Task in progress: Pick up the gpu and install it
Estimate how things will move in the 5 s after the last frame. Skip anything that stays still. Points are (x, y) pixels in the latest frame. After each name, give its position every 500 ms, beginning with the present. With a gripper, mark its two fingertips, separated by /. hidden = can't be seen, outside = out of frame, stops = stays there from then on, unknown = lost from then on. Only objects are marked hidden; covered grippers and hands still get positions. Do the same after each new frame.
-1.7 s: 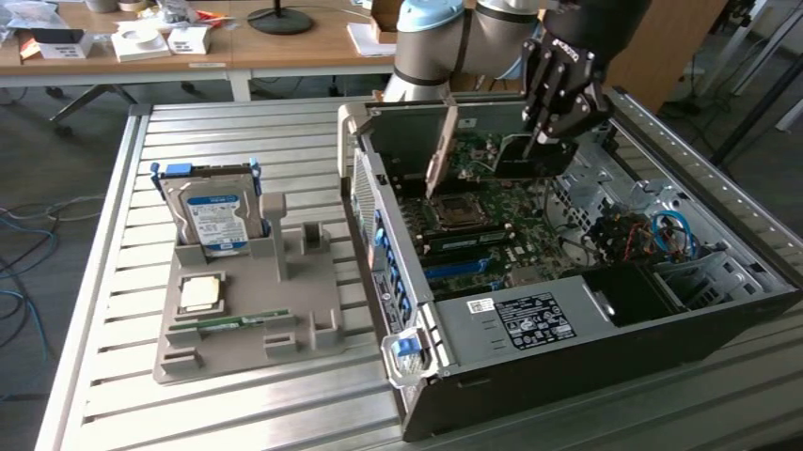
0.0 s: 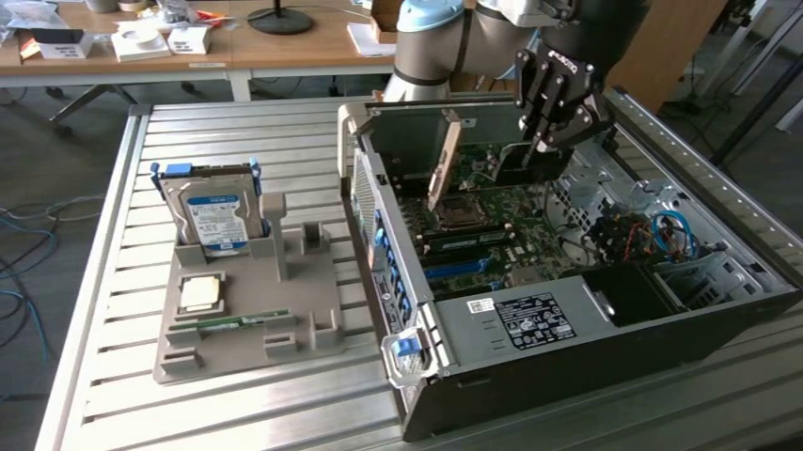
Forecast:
graphics card with metal bracket: (502, 162) (505, 165) (506, 168) (504, 172) (502, 175) (500, 179) (498, 183) (497, 187) (495, 192) (493, 197) (491, 202)
gripper: (522, 153)/(530, 162) (527, 155)/(535, 164) (526, 160)/(533, 169) (523, 166)/(530, 176) (522, 169)/(529, 179) (522, 171)/(529, 180) (520, 175)/(527, 184) (519, 179)/(525, 188) (517, 185)/(523, 194) (514, 190)/(521, 200) (513, 195)/(519, 205)

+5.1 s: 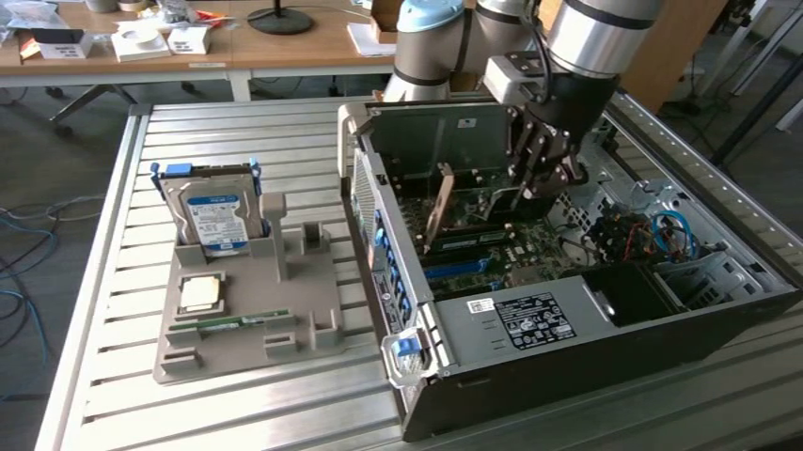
graphics card with metal bracket: (491, 203) (488, 207) (487, 211) (486, 213) (485, 216) (484, 218) (483, 219) (482, 220) stops
gripper: (512, 196)/(518, 206) (510, 201)/(516, 210) (509, 204)/(515, 214) (508, 208)/(513, 217) (506, 211)/(512, 220) (505, 212)/(511, 222) stops

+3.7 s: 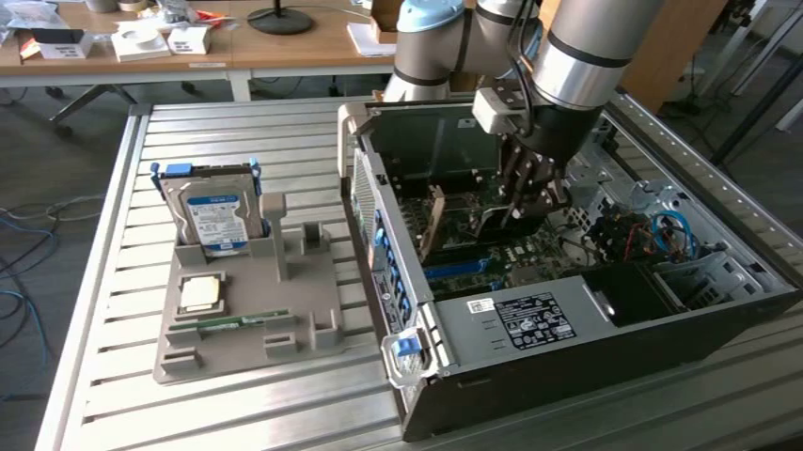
graphics card with metal bracket: (482, 220) (481, 222) (479, 223) (478, 224) (477, 225) (476, 227) (475, 228) (474, 229) (472, 230) stops
gripper: (503, 215)/(508, 224) (502, 215)/(508, 224) (502, 216)/(507, 225) (500, 217)/(506, 226) (499, 218)/(504, 227) (499, 218)/(504, 228) (498, 221)/(503, 231) (497, 223)/(502, 233) stops

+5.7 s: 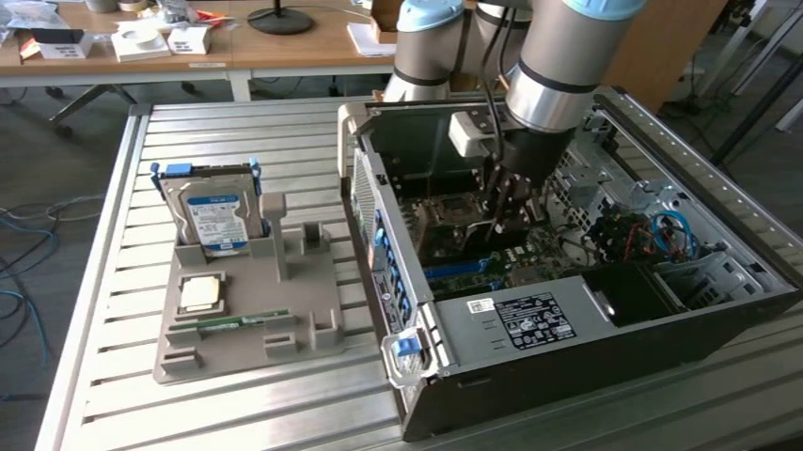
gripper: (487, 229)/(492, 238) (485, 231)/(490, 241) (483, 232)/(488, 242) (481, 233)/(486, 242) (480, 233)/(485, 242) (479, 233)/(484, 243) (478, 234)/(483, 243) (476, 234)/(481, 244) stops

